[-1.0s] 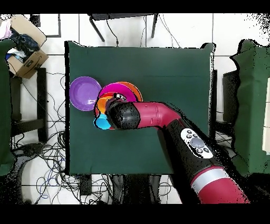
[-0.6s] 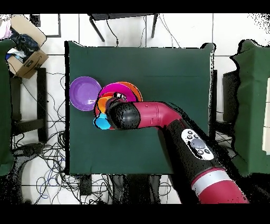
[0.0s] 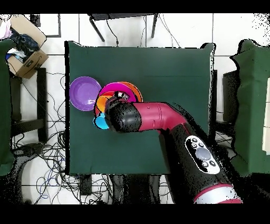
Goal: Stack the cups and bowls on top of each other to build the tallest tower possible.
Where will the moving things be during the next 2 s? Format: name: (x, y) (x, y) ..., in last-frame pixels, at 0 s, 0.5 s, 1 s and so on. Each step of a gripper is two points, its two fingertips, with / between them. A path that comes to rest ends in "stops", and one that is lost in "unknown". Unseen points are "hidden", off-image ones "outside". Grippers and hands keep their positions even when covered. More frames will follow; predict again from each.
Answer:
gripper: (112, 103)/(117, 95) (113, 103)/(117, 95) (107, 103)/(112, 95) (97, 103)/(102, 94) (88, 106)/(92, 97)

